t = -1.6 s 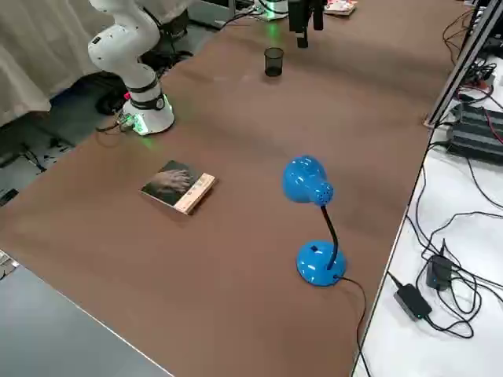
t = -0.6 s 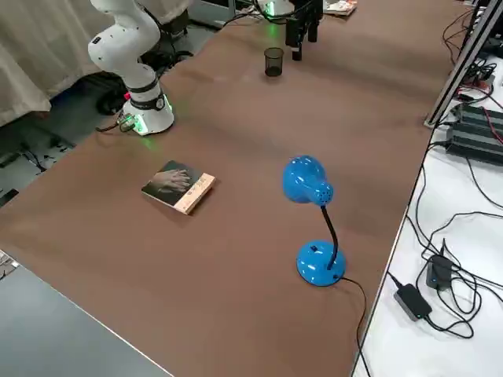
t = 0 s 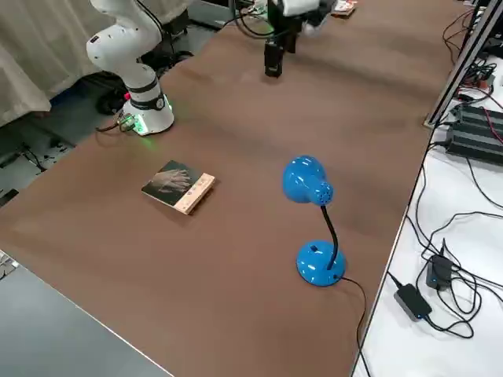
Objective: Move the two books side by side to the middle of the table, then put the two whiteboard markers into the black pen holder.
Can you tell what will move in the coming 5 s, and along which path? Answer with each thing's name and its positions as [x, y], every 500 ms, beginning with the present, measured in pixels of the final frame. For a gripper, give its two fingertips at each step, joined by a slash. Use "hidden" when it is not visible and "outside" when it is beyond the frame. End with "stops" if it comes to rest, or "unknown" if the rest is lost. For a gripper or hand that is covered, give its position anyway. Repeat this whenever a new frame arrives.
colorful green and red book: [335, 5] [335, 5] [335, 5] [335, 5] [335, 5] [335, 4] [335, 4] [339, 3] [342, 1] [346, 3] [353, 8]
robot's left gripper: outside outside outside outside outside/[355, 5] outside/[354, 6] [351, 2]/[352, 6] outside outside outside outside
robot's right gripper: [275, 76]/[289, 54] [241, 117]/[249, 85] [220, 160]/[219, 129] [194, 196]/[188, 169] [186, 207]/[180, 182] [186, 216]/[180, 191] [189, 214]/[184, 189] [187, 222]/[184, 195] [186, 226]/[182, 201] [186, 222]/[182, 200] [191, 210]/[188, 197]

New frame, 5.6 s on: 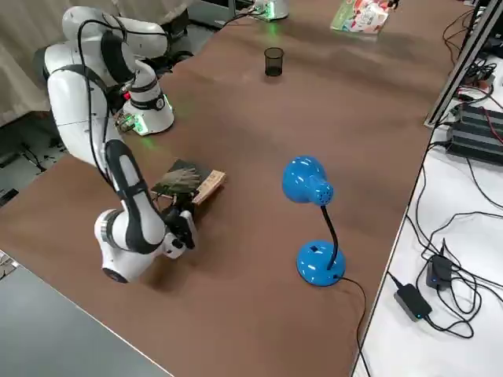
dark book with hands on the cover: [188, 182] [180, 150] [171, 119] hidden hidden hidden hidden hidden hidden hidden [330, 93]
colorful green and red book: [361, 15] [355, 35] [350, 55] [346, 66] [345, 70] [343, 73] stops
robot's left gripper: [391, 4]/[391, 8] [391, 27]/[391, 30] [382, 49]/[381, 51] [375, 58]/[374, 60] [373, 60]/[373, 63] [378, 52]/[375, 63] [390, 33]/[389, 44] [401, 1]/[402, 9] outside outside outside
robot's right gripper: [199, 195]/[198, 191] [192, 171]/[192, 167] [180, 141]/[180, 137] [191, 79]/[191, 73] [274, 39]/[275, 33] [330, 47]/[331, 41] [347, 71]/[349, 66] [348, 88]/[349, 84] [342, 96]/[344, 92] [341, 100]/[342, 97] [340, 106]/[346, 89]

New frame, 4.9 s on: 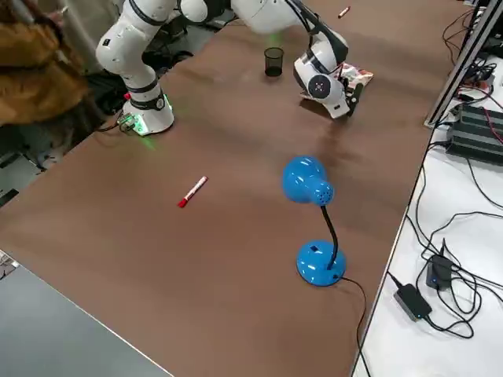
robot's right gripper: [340, 105]/[345, 91] [350, 113]/[357, 90] [331, 126]/[335, 103] [299, 154]/[297, 130] [279, 162]/[272, 139] [242, 164]/[230, 143] [209, 194]/[191, 176] [198, 208]/[179, 191] [195, 210]/[176, 194] [192, 208]/[178, 197] [189, 206]/[183, 201]

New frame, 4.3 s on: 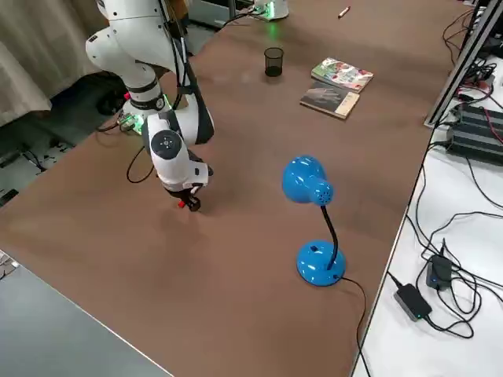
red-capped whiteboard marker: [193, 192] [195, 192] [196, 192] [205, 185] [237, 150] [262, 110] [288, 69] [299, 40] [292, 29] [282, 40] [276, 46]
robot's left gripper: outside outside outside outside outside outside outside [374, 3]/outside [368, 10]/[359, 4] [366, 12]/[356, 7] [364, 13]/[353, 9]
robot's right gripper: [193, 208]/[177, 194] [190, 206]/[182, 200] [188, 205]/[184, 201] [196, 201]/[192, 198] [234, 159]/[230, 157] [274, 110]/[271, 108] [303, 61]/[299, 59] [296, 46]/[291, 44] [289, 31]/[285, 30] [280, 39]/[276, 40] [272, 43]/[268, 43]

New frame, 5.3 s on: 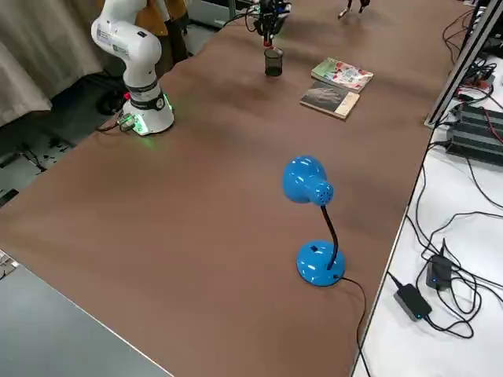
robot's left gripper: [360, 11]/[349, 7] [354, 11]/[342, 6] [351, 13]/[341, 9] [352, 10]/[350, 10] outside outside outside outside outside outside outside
robot's right gripper: [270, 45]/[267, 45] [266, 41]/[262, 42] [263, 44]/[260, 45] [268, 45]/[265, 46] [275, 45]/[266, 47] [290, 31]/[273, 35] [308, 22]/[292, 22] [315, 54]/[308, 44] [301, 74]/[305, 57] [283, 68]/[297, 50] [276, 66]/[292, 48]

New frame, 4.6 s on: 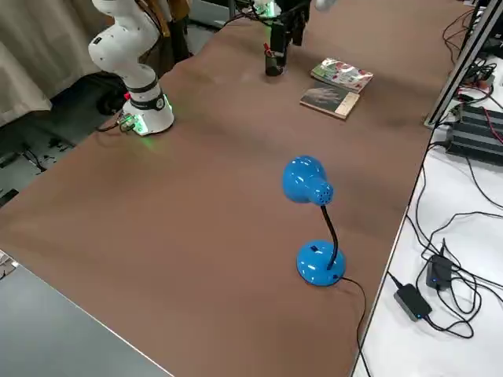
robot's left gripper: outside outside outside outside outside [290, 6]/[289, 3] [287, 15]/[285, 13] [296, 32]/[294, 30] [291, 26]/[289, 24] [292, 30]/[289, 28] [289, 31]/[286, 30]
robot's right gripper: [281, 64]/[296, 46] [274, 67]/[291, 49] [267, 77]/[287, 58] [277, 90]/[297, 71] [282, 97]/[301, 78] [285, 104]/[304, 84] [287, 108]/[306, 88] stops

